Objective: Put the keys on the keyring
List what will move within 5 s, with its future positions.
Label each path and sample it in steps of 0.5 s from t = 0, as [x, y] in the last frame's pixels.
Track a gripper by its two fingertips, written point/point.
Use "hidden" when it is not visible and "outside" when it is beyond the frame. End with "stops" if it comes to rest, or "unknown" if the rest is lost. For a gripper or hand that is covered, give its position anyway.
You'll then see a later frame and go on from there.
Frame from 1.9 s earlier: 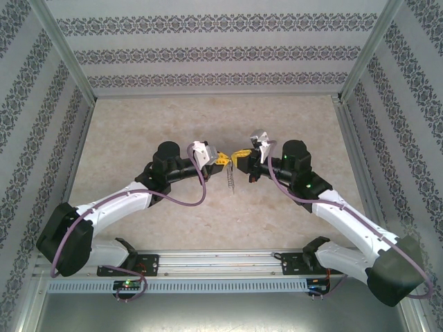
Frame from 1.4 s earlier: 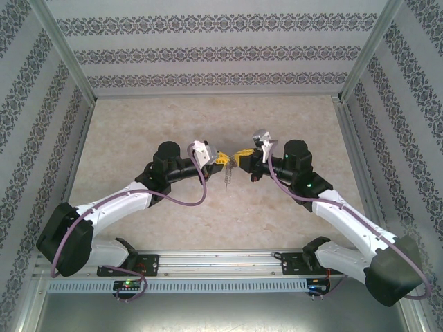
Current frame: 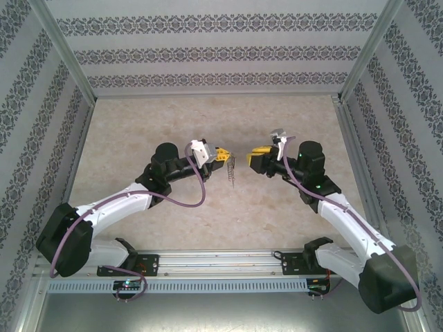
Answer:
metal keyring plate with small rings: [231, 172] [228, 169] [228, 167] [233, 168] [234, 167] [233, 165] [231, 164] [230, 163] [230, 164] [231, 168] [230, 172]
robot's left gripper: [229, 155]/[229, 155] [228, 153]/[228, 153] [228, 153]/[228, 153] [230, 149]/[230, 149] [231, 146]/[231, 146] [232, 147]/[232, 147] [232, 146]/[232, 146] [228, 141]/[230, 147] [223, 137]/[228, 148] [221, 145]/[224, 157] [224, 150]/[226, 159]
robot's right gripper: [246, 156]/[252, 152] [248, 150]/[254, 147] [245, 145]/[250, 142] [236, 150]/[241, 145] [234, 151]/[238, 147] [234, 150]/[237, 147] [235, 148]/[235, 148] [236, 150]/[236, 150] [233, 150]/[233, 150] [232, 157]/[233, 157] [231, 159]/[231, 159]

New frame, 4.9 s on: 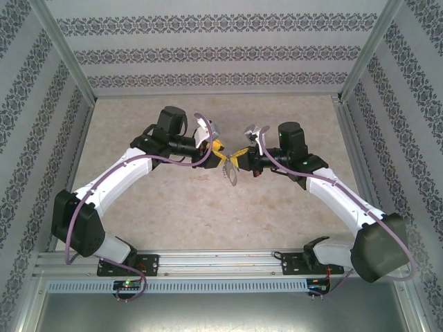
black-headed key: [231, 164] [232, 167] [233, 168] [234, 168] [235, 167] [236, 167] [234, 164] [233, 155] [233, 153] stops
robot's left gripper: [224, 149]/[226, 159] [226, 153]/[228, 161] [229, 155]/[229, 161] [229, 156]/[229, 160] [230, 156]/[230, 161] [231, 157]/[231, 157] [229, 158]/[229, 158] [229, 148]/[229, 148] [229, 146]/[229, 146] stops
robot's right gripper: [231, 159]/[231, 159] [230, 160]/[230, 160] [230, 161]/[230, 161] [231, 161]/[231, 161] [232, 160]/[232, 159] [232, 159]/[232, 159] [233, 159]/[236, 154] [237, 161]/[243, 154] [231, 162]/[239, 154] [232, 156]/[234, 154] [232, 156]/[232, 156]

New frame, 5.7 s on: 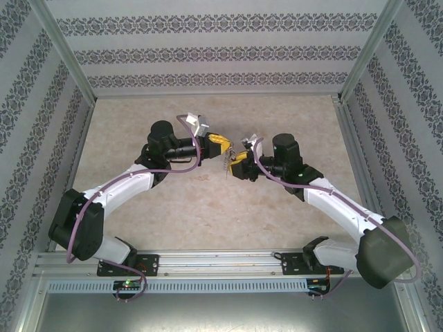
metal keyring plate with small rings: [228, 162] [224, 164] [230, 160] [229, 161] [229, 161] [230, 161] [230, 162] [229, 167] [228, 171] stops
black-headed key: [233, 154] [233, 155] [234, 151] [234, 151] [234, 152] [234, 152] [234, 153] [234, 158] [233, 163] [232, 166] [230, 167]
robot's left gripper: [229, 143]/[229, 143] [229, 144]/[229, 144] [230, 140]/[230, 140] [230, 141]/[230, 141] [230, 140]/[230, 140] [230, 140]/[230, 140] [226, 136]/[228, 142] [222, 135]/[226, 146] [223, 145]/[226, 155] [225, 148]/[226, 157] [227, 149]/[227, 157]
robot's right gripper: [228, 165]/[232, 160] [244, 155]/[250, 149] [237, 146]/[240, 142] [234, 143]/[237, 139] [233, 143]/[235, 141] [234, 142]/[234, 142] [234, 144]/[234, 144] [235, 148]/[235, 148] [234, 155]/[234, 154] [231, 157]/[231, 156] [230, 157]/[230, 157]

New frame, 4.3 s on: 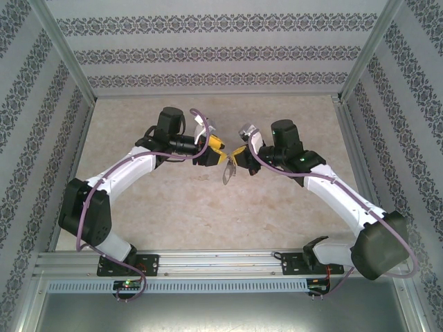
metal keyring plate with small rings: [228, 170] [228, 172] [228, 172] [228, 174] [229, 170] [231, 160] [230, 160] [229, 159] [228, 159] stops
black-headed key: [233, 165] [232, 167] [231, 167] [232, 165] [233, 158] [234, 150] stops
robot's left gripper: [224, 147]/[226, 157] [226, 149]/[227, 157] [228, 152]/[229, 158] [229, 156]/[229, 156] [229, 156]/[229, 156] [230, 143]/[230, 143] stops
robot's right gripper: [232, 156]/[232, 156] [230, 157]/[230, 157] [230, 157]/[230, 157] [230, 156]/[230, 156] [238, 150]/[244, 142] [242, 160]/[251, 153] [233, 158]/[242, 151] [234, 151]/[235, 150] [231, 155]/[232, 155] [227, 157]/[227, 157] [244, 152]/[250, 146]

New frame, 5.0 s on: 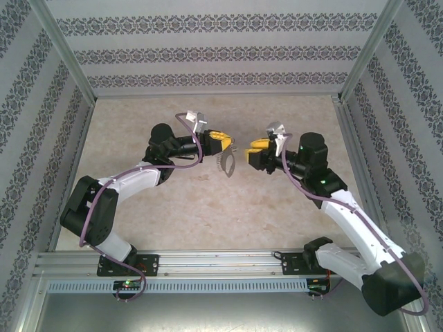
metal keyring plate with small rings: [226, 161] [235, 158] [233, 158] [226, 161] [226, 161] [226, 162] [233, 158] [241, 152] [239, 151] [235, 151] [238, 154]
black-headed key: [233, 148] [235, 147] [234, 148] [233, 148] [233, 149] [233, 151] [237, 148] [243, 144] [242, 143] stops
robot's left gripper: [230, 140]/[230, 140] [230, 138]/[230, 138] [230, 137]/[230, 138] [231, 138]/[231, 138] [231, 138]/[231, 138] [225, 125]/[232, 141] [218, 110]/[232, 129] [203, 95]/[220, 110] [198, 92]/[215, 105] [202, 94]/[218, 106] [207, 112]/[221, 122]
robot's right gripper: [244, 152]/[250, 145] [242, 143]/[248, 137] [235, 142]/[239, 137] [232, 140]/[235, 137] [232, 139]/[232, 139] [234, 139]/[234, 139] [240, 136]/[240, 136] [243, 134]/[243, 134] [243, 133]/[243, 133] [241, 132]/[241, 132] [238, 134]/[238, 133]

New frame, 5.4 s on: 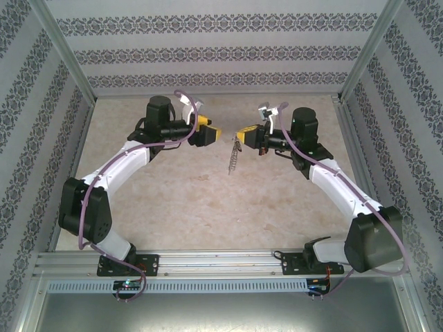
metal keyring plate with small rings: [234, 158] [228, 155] [229, 155] [230, 155] [231, 155] [232, 154] [233, 153] [229, 151] [232, 147] [226, 150] [224, 145]
black-headed key: [239, 145] [236, 145] [236, 145] [236, 145] [236, 145] [237, 142] [238, 139] [238, 138] [239, 137] [237, 137] [233, 136]
robot's left gripper: [212, 123]/[221, 132] [219, 130]/[222, 136] [225, 131]/[228, 137] [230, 135]/[232, 138] [232, 135]/[232, 135] [233, 133]/[233, 133] [234, 131]/[234, 131] [234, 131]/[234, 131] [233, 128]/[233, 128] stops
robot's right gripper: [238, 134]/[238, 134] [236, 135]/[236, 135] [233, 136]/[233, 135] [232, 135]/[232, 135] [233, 134]/[233, 134] [240, 135]/[246, 129] [239, 144]/[245, 139] [234, 143]/[237, 140] [236, 143]/[236, 143] [233, 146]/[234, 146] [229, 144]/[229, 144]

